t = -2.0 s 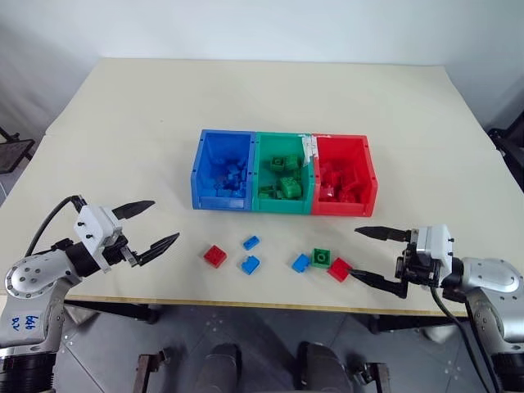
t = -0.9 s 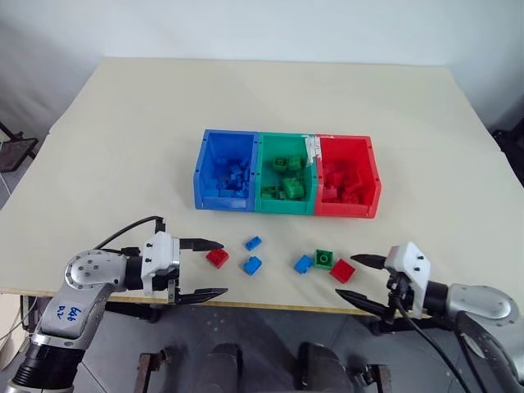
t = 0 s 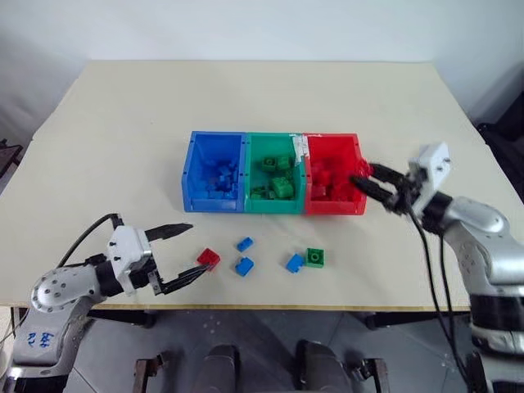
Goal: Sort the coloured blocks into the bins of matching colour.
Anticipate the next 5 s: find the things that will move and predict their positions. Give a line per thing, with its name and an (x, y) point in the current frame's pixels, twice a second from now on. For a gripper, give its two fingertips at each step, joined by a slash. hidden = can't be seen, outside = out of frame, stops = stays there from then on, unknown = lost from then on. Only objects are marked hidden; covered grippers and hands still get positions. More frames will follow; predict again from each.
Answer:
red square block: (361, 170) (337, 176) (322, 176) (326, 177) (326, 178) hidden hidden (315, 175) (320, 176) (320, 175) hidden
green square block: (314, 257) (321, 259) (314, 257) (317, 258) (325, 251) (291, 174) (278, 163) (271, 170) (275, 172) (274, 172) (268, 171)
blue block: (295, 263) (300, 264) (294, 263) (297, 264) (297, 264) (294, 264) (293, 265) (290, 263) (294, 263) (290, 266) (255, 223)
left gripper: (194, 226)/(210, 264) (193, 232)/(209, 270) (221, 231)/(230, 272) (200, 240)/(210, 279) (196, 243)/(208, 284) (170, 231)/(192, 266) (178, 236)/(198, 272) (219, 240)/(227, 282) (203, 248)/(212, 289) (190, 246)/(204, 285) (174, 243)/(194, 278)
right gripper: (366, 165)/(349, 177) (361, 160)/(341, 185) (385, 218)/(379, 253) (327, 241)/(327, 277) (318, 239)/(317, 266) (292, 162)/(276, 181) (298, 168)/(288, 191) (352, 228)/(354, 267) (305, 250)/(318, 289) (291, 256)/(296, 276) (280, 217)/(276, 240)

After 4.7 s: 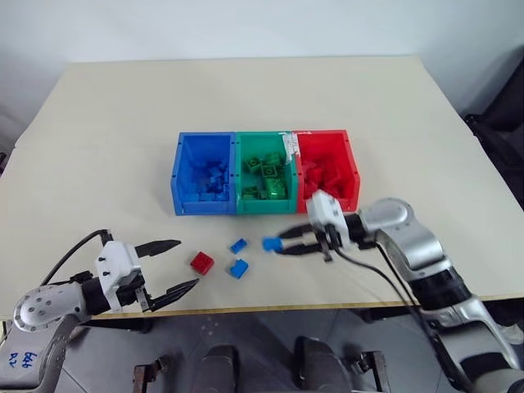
red square block: (315, 174) hidden hidden (316, 175) (321, 176) (324, 177) (326, 177) (327, 178) (322, 177) (319, 176) (326, 177)
green square block: (269, 171) (268, 172) (267, 172) (270, 173) (275, 173) (278, 173) (279, 173) (280, 173) (276, 173) (273, 173) (279, 173)
blue block: (272, 244) (244, 210) (215, 175) (219, 175) (224, 174) (228, 174) (229, 174) (230, 174) (225, 174) (222, 174) (228, 174)
blue block: (238, 269) (238, 269) (237, 270) (240, 269) (243, 268) (245, 267) (246, 260) (246, 236) (221, 208) (199, 184) (206, 183)
left gripper: (182, 242)/(200, 279) (169, 243)/(190, 277) (157, 243)/(180, 275) (177, 243)/(196, 276) (226, 251)/(245, 285) (238, 252)/(257, 287) (240, 255)/(248, 269) (238, 233)/(244, 245) (206, 198)/(220, 216) (158, 181)/(182, 205) (150, 222)/(173, 252)
right gripper: (277, 236)/(275, 251) (282, 204)/(277, 232) (288, 172)/(278, 213) (342, 225)/(341, 269) (343, 218)/(338, 261) (344, 225)/(338, 267) (345, 225)/(338, 267) (357, 216)/(343, 258) (355, 208)/(338, 249) (343, 205)/(330, 248) (332, 221)/(328, 264)

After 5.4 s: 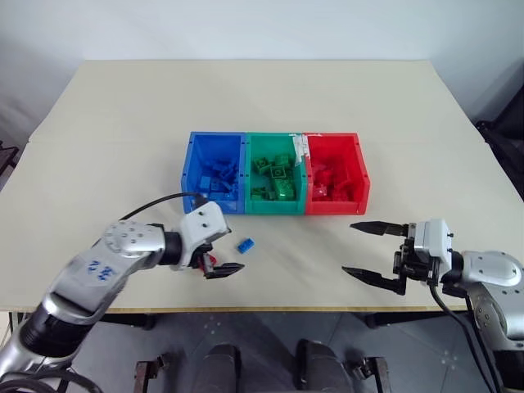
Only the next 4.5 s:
small narrow blue block: (245, 246) (245, 244) (232, 192) (219, 180) (218, 184) (218, 184) (220, 184) (223, 183) hidden hidden
red square block: (205, 261) (205, 262) (206, 260) (206, 261) (205, 261) (207, 257) (221, 235) (248, 207) (332, 155) (318, 173)
left gripper: (230, 230)/(245, 265) (244, 233)/(251, 248) (230, 190)/(237, 199) (197, 165)/(217, 183) (133, 228)/(158, 256) (182, 243)/(198, 277) (209, 224)/(223, 248) (248, 198)/(260, 215) (336, 144)/(346, 164) (300, 147)/(311, 187)
right gripper: (349, 226)/(341, 268) (356, 228)/(344, 270) (361, 205)/(341, 245) (340, 203)/(326, 246) (313, 217)/(315, 263) (313, 224)/(317, 270) (324, 228)/(323, 272) (344, 230)/(335, 270) (402, 223)/(367, 251) (384, 210)/(353, 241)

